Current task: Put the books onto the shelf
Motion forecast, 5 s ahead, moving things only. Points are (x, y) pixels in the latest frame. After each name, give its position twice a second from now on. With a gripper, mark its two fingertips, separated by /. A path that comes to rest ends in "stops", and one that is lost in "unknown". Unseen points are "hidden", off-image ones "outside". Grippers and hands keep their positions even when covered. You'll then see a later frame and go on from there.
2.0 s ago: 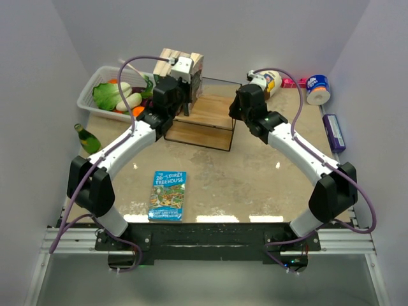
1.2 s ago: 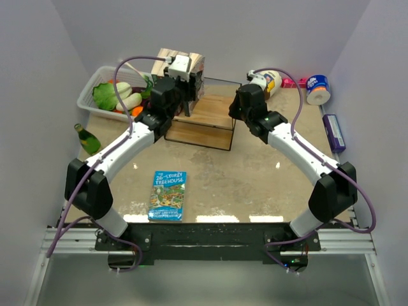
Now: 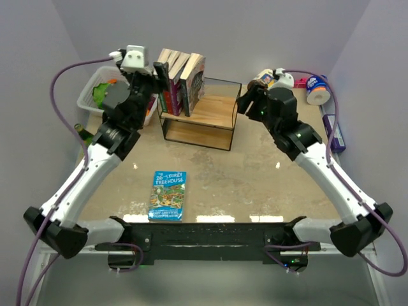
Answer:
blue Treehouse book: (168, 196) (168, 196) (168, 196) (163, 196) (162, 195) (172, 196) (181, 185) (187, 178) (192, 173) (196, 174) (203, 167)
robot's left gripper: (145, 61)/(166, 62) (156, 167)/(169, 166) (147, 194)/(160, 185) (146, 197)/(158, 190) (147, 199)/(158, 193) (153, 183)/(168, 175) (176, 177)/(181, 178) (181, 176)/(181, 178) (189, 166)/(188, 169) (193, 163)/(191, 170) (195, 148)/(194, 158)
robot's right gripper: (238, 99)/(253, 104) (202, 178)/(212, 176) (183, 194)/(194, 193) (173, 190)/(180, 190) (173, 188)/(174, 188) (181, 186)/(183, 185) (195, 173)/(196, 173) (199, 166)/(208, 161) (204, 157)/(214, 148) (200, 156)/(201, 154) (206, 150)/(207, 147)

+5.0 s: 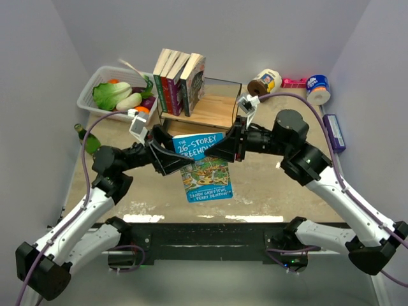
blue Treehouse book: (203, 167) (208, 164) (207, 137) (206, 110) (205, 84) (206, 86) stops
robot's left gripper: (195, 148)/(194, 159) (199, 148)/(198, 152) (188, 87)/(192, 90) (200, 84)/(206, 86) (197, 76)/(203, 78) (202, 80)/(208, 82) (201, 80)/(206, 82) (196, 71)/(209, 74) (186, 64)/(203, 67) (183, 65)/(185, 65) (221, 119)/(221, 119)
robot's right gripper: (206, 150)/(207, 147) (206, 149)/(210, 143) (233, 107)/(252, 107) (240, 102)/(258, 107) (235, 102)/(252, 108) (232, 104)/(248, 110) (232, 104)/(248, 110) (232, 104)/(247, 109) (231, 103)/(247, 109) (231, 105)/(246, 110) (236, 108)/(243, 110)

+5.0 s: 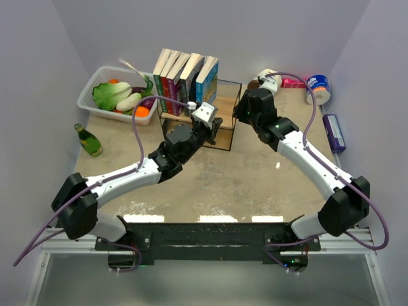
blue Treehouse book: (207, 87) (207, 87) (207, 87) (207, 87) (207, 87) (206, 86) (200, 85) (192, 83) (190, 82) (190, 82) (195, 83)
dark grey book: (192, 84) (192, 84) (192, 84) (192, 84) (192, 84) (192, 84) (189, 83) (184, 82) stops
robot's left gripper: (222, 119)/(222, 119) (224, 119)/(224, 119) (219, 114)/(219, 114) (220, 114)/(220, 114) (222, 112)/(222, 112) (214, 99)/(214, 99) (204, 98)/(204, 98) (197, 97)/(197, 97) (193, 99)/(193, 99) (193, 97)/(194, 97) (200, 100)/(202, 100)
robot's right gripper: (236, 108)/(242, 110) (234, 108)/(245, 112) (236, 105)/(247, 109) (230, 99)/(239, 102) (229, 107)/(232, 107) (229, 107)/(231, 107) (230, 107)/(231, 107) (230, 106)/(231, 107) (229, 106)/(230, 106) (228, 106)/(230, 106) (227, 107)/(232, 109)

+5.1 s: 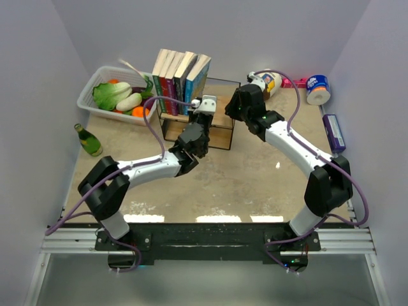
blue Treehouse book: (197, 84) (190, 82) (186, 82) (186, 82) (188, 82) (191, 83) stops
robot's left gripper: (198, 100)/(202, 100) (194, 83)/(199, 83) (190, 78)/(198, 78) (189, 77)/(198, 77) (190, 75)/(201, 74) (192, 76)/(203, 76) (194, 84)/(205, 85) (174, 101)/(176, 100) (151, 120)/(151, 120) (162, 120)/(162, 120) (170, 121)/(170, 121)

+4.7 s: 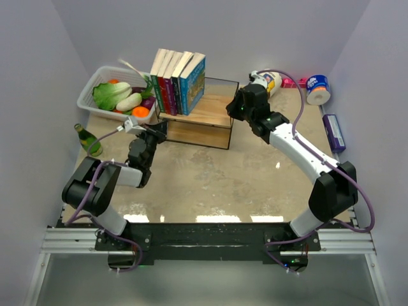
robot's left gripper: (166, 120)/(166, 120) (172, 121)/(172, 121) (174, 117)/(174, 117) (171, 122)/(171, 122) (173, 111)/(173, 111) (175, 111)/(175, 111) (175, 109)/(175, 109) (172, 111)/(172, 111) (161, 107)/(161, 107) (165, 108)/(165, 108) (168, 110)/(168, 110)

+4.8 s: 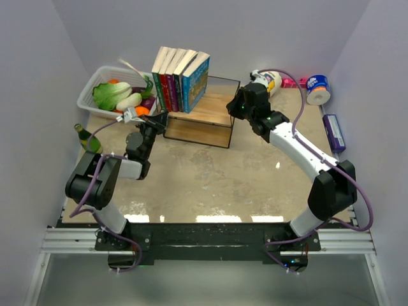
robot's left gripper: (167, 111)/(167, 111) (169, 108)/(169, 108) (166, 111)/(166, 111) (163, 110)/(163, 110) (164, 104)/(164, 104) (164, 104)/(164, 104) (160, 107)/(160, 107) (173, 103)/(173, 103) (203, 87)/(203, 87) (212, 71)/(212, 71) (197, 70)/(197, 70)

